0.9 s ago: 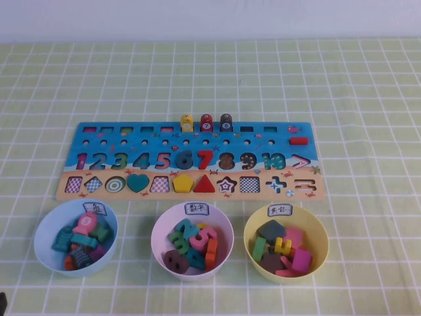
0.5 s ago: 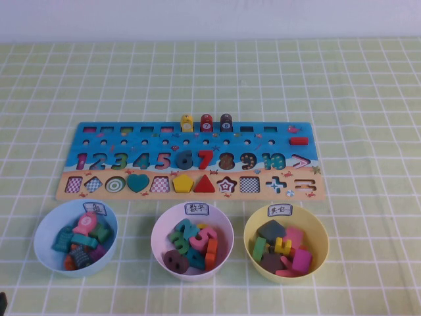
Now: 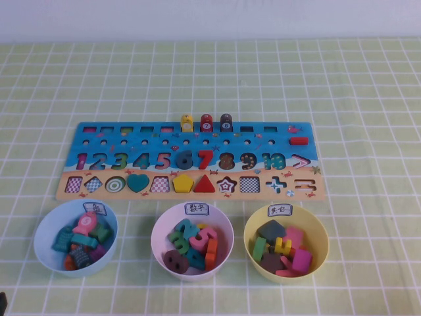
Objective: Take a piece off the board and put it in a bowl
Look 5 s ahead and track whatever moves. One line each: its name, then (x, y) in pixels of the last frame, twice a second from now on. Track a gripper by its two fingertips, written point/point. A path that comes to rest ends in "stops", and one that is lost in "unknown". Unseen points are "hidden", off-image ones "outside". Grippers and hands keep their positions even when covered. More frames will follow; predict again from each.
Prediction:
black robot gripper: outside outside outside outside outside (356, 93)/(377, 105) (293, 110)/(315, 118) (292, 124)/(316, 123) (291, 138)/(317, 128) (289, 145)/(313, 136) (290, 146)/(310, 139)

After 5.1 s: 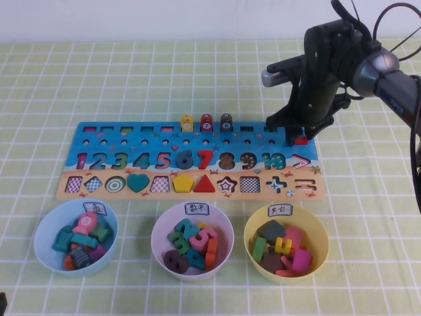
red minus-sign block: (299, 141) (295, 113) (293, 145) (308, 249) (294, 255) (281, 261) (276, 264) stops
black robot gripper: (291, 145)/(309, 139) (285, 117)/(305, 110) (282, 150)/(302, 142) (300, 254)/(320, 243) outside outside outside outside outside outside outside

